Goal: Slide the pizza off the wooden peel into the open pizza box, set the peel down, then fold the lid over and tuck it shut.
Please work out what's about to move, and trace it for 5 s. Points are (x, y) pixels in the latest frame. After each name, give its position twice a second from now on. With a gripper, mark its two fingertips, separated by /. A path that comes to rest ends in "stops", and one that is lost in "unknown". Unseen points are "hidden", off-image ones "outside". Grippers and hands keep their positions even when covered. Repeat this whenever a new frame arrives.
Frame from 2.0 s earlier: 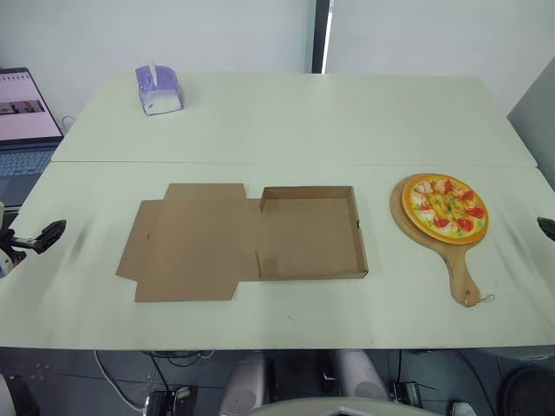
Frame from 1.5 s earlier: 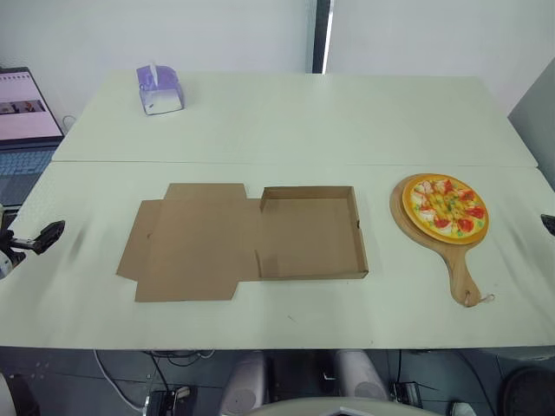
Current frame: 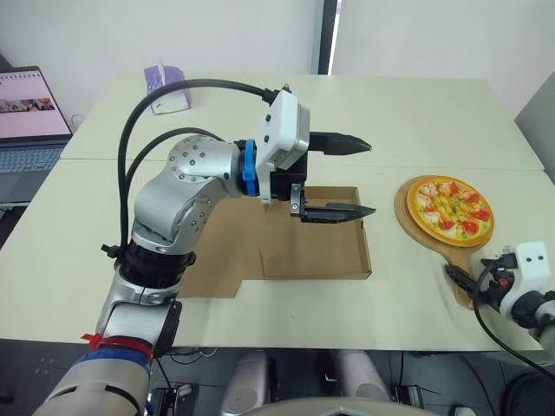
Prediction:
toy pizza: (446, 208) (442, 203) (439, 197) (413, 144) (358, 102) (336, 129) (330, 161) (326, 208) (322, 231) (320, 235) (320, 237)
wooden pizza peel: (441, 223) (438, 218) (436, 213) (413, 161) (357, 120) (337, 140) (332, 149) (330, 160) (331, 143) (380, 111) (473, 181)
left gripper: (372, 148)/(376, 211) (361, 141)/(368, 200) (350, 133)/(360, 190) (326, 115)/(337, 171) (268, 92)/(284, 143) (257, 114)/(273, 163) (254, 124)/(268, 173) (254, 124)/(268, 174) (254, 123)/(267, 173) (264, 119)/(276, 171) (321, 119)/(323, 180)
right gripper: (464, 261)/(445, 266) (463, 254)/(445, 258) (462, 246)/(444, 251) (456, 189)/(437, 199) (414, 139)/(399, 157) (394, 157)/(382, 175) (388, 165)/(378, 185) (385, 174)/(376, 195) (386, 158)/(376, 178) (429, 138)/(413, 154) (505, 216)/(487, 223)

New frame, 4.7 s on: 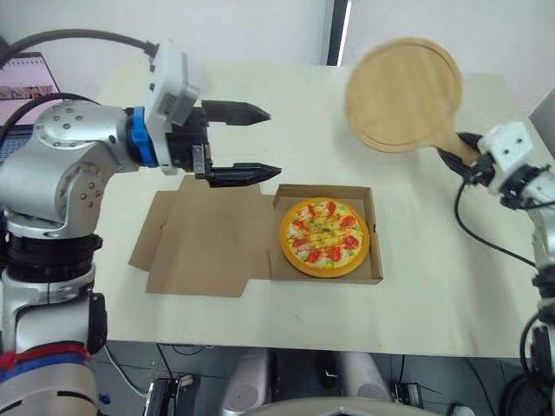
toy pizza: (320, 237) (320, 237) (320, 237) (320, 237) (320, 237) (320, 237) (320, 237) (320, 237) (317, 237) (313, 233) (308, 225)
wooden pizza peel: (411, 101) (493, 212) (487, 230) stops
cardboard pizza box: (252, 238) (252, 238) (252, 238) (252, 238) (252, 238) (252, 238) (252, 238) (252, 238) (247, 230) (242, 210) (257, 187)
left gripper: (271, 117)/(282, 171) (337, 122)/(338, 185) (308, 131)/(315, 185) (182, 167)/(205, 194) (150, 286)/(145, 303) (167, 280)/(164, 301) (165, 268)/(161, 294) (157, 271)/(155, 285) (150, 263)/(148, 271) (144, 227)/(143, 233) (167, 179)/(166, 186)
right gripper: (455, 133)/(436, 148) (525, 243)/(508, 247) (518, 219)/(500, 226) (405, 125)/(375, 157) (280, 126)/(273, 176) (266, 141)/(261, 196) (268, 144)/(263, 198) (270, 143)/(264, 197) (279, 142)/(271, 194) (303, 136)/(290, 183) (328, 159)/(318, 193)

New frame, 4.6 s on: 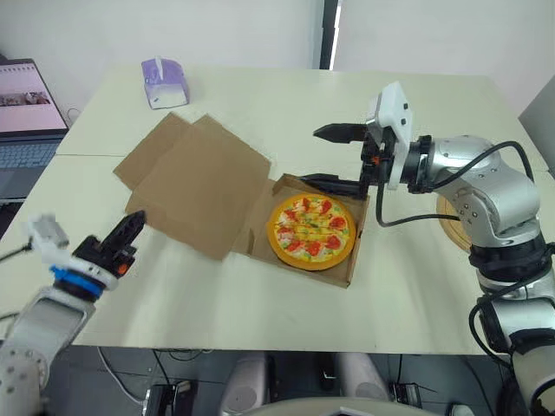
toy pizza: (311, 231) (308, 223) (304, 216) (300, 210) (296, 211) (296, 211) (296, 211) (296, 211) (296, 211) (295, 206) (293, 203)
cardboard pizza box: (242, 202) (260, 183) (278, 164) (295, 148) (301, 146) (302, 146) (303, 146) (303, 146) (303, 144) (300, 134) (297, 133)
left gripper: (144, 211)/(143, 218) (173, 171)/(172, 178) (202, 132)/(200, 138) (229, 99)/(226, 104) (241, 94)/(238, 99) (244, 93)/(241, 99) (245, 95)/(242, 100) (246, 95)/(243, 101) (248, 90)/(245, 95) (249, 75)/(247, 80) (250, 80)/(248, 85)
right gripper: (313, 133)/(298, 179) (332, 166)/(322, 196) (350, 198)/(347, 214) (361, 228)/(362, 232) (359, 218)/(357, 224) (378, 147)/(364, 162) (381, 96)/(359, 114) (367, 97)/(359, 106) (363, 96)/(361, 99) (358, 79)/(356, 82) (353, 77)/(351, 80)

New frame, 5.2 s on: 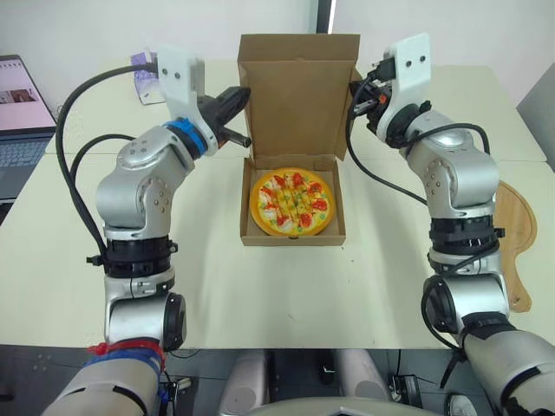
toy pizza: (292, 203) (288, 205) (283, 208) (276, 211) (269, 215) (265, 217) (262, 218) (259, 220) (256, 221) (254, 224) (249, 227)
cardboard pizza box: (296, 137) (286, 148) (277, 160) (268, 166) (260, 171) (257, 181) (253, 191) (251, 200) (249, 209) (247, 215) (244, 221)
left gripper: (251, 88)/(249, 94) (235, 106)/(234, 111) (221, 119)/(222, 124) (205, 123)/(208, 127) (193, 130)/(196, 133) (188, 142)/(192, 145) (173, 161)/(190, 167) (151, 184)/(191, 195) (128, 184)/(179, 198) (125, 125)/(140, 131) (195, 172)/(192, 176)
right gripper: (351, 82)/(349, 86) (340, 96)/(338, 99) (329, 111)/(328, 114) (319, 119)/(317, 121) (312, 125)/(310, 128) (308, 138)/(306, 141) (304, 148)/(302, 151) (301, 155)/(299, 159) (298, 163)/(296, 167) (295, 175)/(294, 177) (297, 189)/(294, 198)

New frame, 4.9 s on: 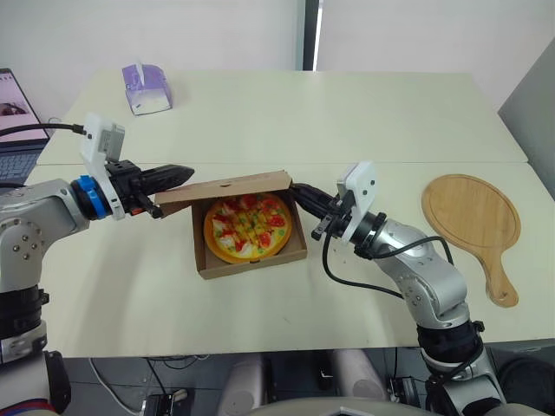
cardboard pizza box: (242, 221) (251, 221) stops
left gripper: (194, 170)/(192, 173) (196, 182)/(193, 185) (203, 190)/(200, 193) (210, 198)/(208, 201) (219, 204)/(216, 207) (222, 205)/(220, 209) (224, 207)/(221, 210) (228, 211)/(225, 215) stops
right gripper: (290, 184)/(289, 187) (323, 211)/(316, 243) (312, 208)/(308, 227) (302, 205)/(301, 211) (302, 200)/(303, 227) (296, 204)/(299, 248) (292, 205)/(296, 250) (289, 201)/(291, 247) (295, 200)/(295, 246) (301, 205)/(301, 243) (307, 218)/(307, 236)

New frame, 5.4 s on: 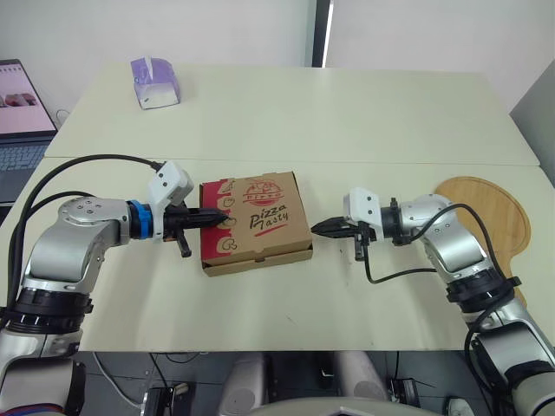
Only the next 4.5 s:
cardboard pizza box: (255, 223) (255, 223) (257, 223) (259, 223) (259, 223) (260, 223) (260, 224) (260, 224) (265, 224) (282, 226)
left gripper: (229, 215)/(226, 218) (210, 221)/(207, 224) (202, 236)/(199, 239) (210, 248)/(208, 251) (213, 246)/(211, 249) (221, 251)/(218, 253) (223, 232)/(220, 235) (215, 226)/(213, 229) (213, 227)/(211, 231) (234, 223)/(232, 226)
right gripper: (311, 228)/(311, 231) (304, 228)/(303, 231) (296, 229)/(296, 232) (297, 229)/(297, 233) (299, 232)/(299, 235) (302, 237)/(302, 240) (302, 221)/(302, 224) (306, 211)/(306, 215) (315, 213)/(315, 217) (332, 228)/(332, 231)

